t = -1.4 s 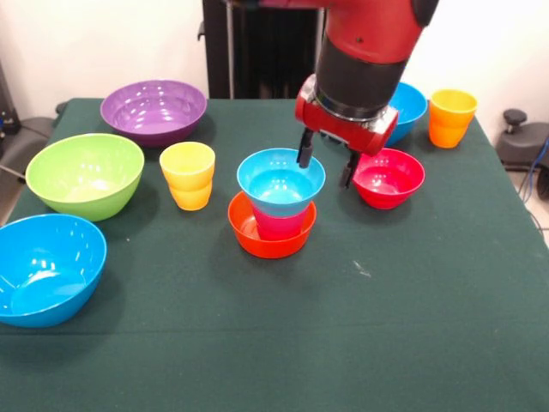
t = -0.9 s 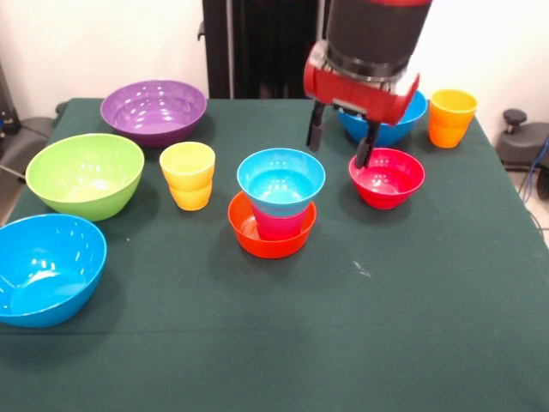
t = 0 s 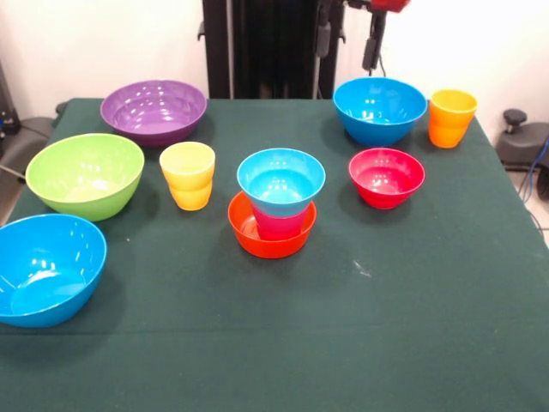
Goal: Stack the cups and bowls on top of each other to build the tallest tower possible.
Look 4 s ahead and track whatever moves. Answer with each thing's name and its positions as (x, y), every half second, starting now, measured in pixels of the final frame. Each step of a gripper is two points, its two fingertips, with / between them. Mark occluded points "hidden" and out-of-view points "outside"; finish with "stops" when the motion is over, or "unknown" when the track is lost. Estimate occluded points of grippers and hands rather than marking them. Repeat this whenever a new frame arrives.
gripper: (367, 65)/(332, 56) (382, 52)/(347, 46) (390, 50)/(355, 45) (395, 48)/(358, 44) (397, 50)/(361, 46) (391, 55)/(355, 51) stops

